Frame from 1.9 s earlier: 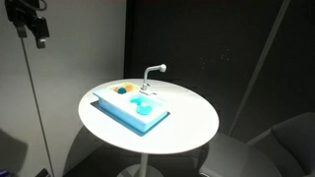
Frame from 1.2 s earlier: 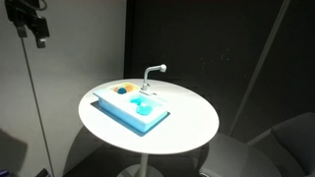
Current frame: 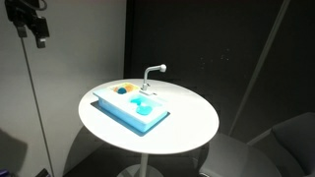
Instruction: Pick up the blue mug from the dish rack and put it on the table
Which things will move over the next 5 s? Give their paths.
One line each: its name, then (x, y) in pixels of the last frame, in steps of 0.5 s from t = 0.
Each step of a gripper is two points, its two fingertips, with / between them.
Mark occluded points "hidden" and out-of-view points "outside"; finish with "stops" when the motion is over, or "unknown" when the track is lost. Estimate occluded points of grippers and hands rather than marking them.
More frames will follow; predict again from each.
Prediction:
gripper: (40, 48)/(23, 38) (40, 48)/(23, 38) (44, 50)/(28, 40) (65, 50)/(50, 43) (79, 49)/(64, 42) (91, 52)/(77, 44) (102, 59)/(89, 50) (109, 65)/(96, 56) (112, 67)/(100, 57) (112, 69)/(100, 58) (117, 75)/(106, 63)

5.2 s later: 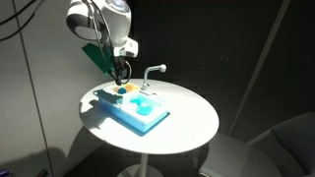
gripper: (118, 77)/(107, 65) (120, 83)/(110, 71) (124, 90)/(114, 78) (123, 92)/(114, 81) (123, 89)/(113, 78) (122, 89)/(112, 78) (120, 90)/(111, 79) (119, 91)/(110, 80) (117, 90)/(111, 83) (115, 87)/(114, 86) (115, 86)/(114, 85)

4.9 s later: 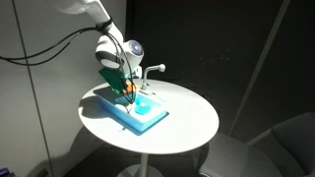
blue mug: (122, 90) (121, 87) (118, 82) (113, 75) (105, 71) (100, 67) (99, 64) (93, 62) (88, 61) (89, 62) (92, 65)
gripper: (115, 86)/(114, 85) (115, 84)/(114, 83) (112, 78)/(111, 77) (105, 72)/(105, 71) (98, 69)/(97, 69) (94, 66)/(93, 66) (94, 64)/(94, 64) (90, 64)/(89, 63) (85, 63)/(85, 63) (87, 64)/(86, 63) (91, 66)/(91, 66)

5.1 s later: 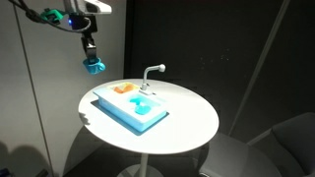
blue mug: (94, 66) (97, 75) (96, 86) (94, 97) (96, 105) (99, 111) (102, 118) (104, 123) (104, 126) stops
gripper: (93, 68)/(93, 68) (96, 77)/(96, 77) (97, 86)/(97, 86) (93, 98)/(92, 98) (93, 108)/(92, 107) (96, 114)/(95, 113) (99, 117)/(99, 116) (101, 122)/(101, 121) (104, 126)/(101, 121) (106, 126)/(99, 115) (106, 120)/(98, 110)

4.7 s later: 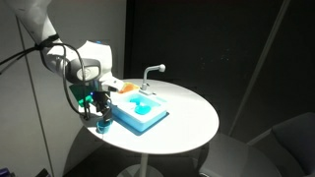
gripper: (106, 124)/(99, 113) (105, 117)/(98, 107) (101, 110)/(93, 101) (95, 100)/(89, 92) (88, 87)/(82, 81) (81, 72)/(74, 67) (73, 63)/(64, 57) (71, 61)/(60, 55) (70, 58)/(60, 53) (70, 55)/(60, 50) (70, 55)/(60, 49)

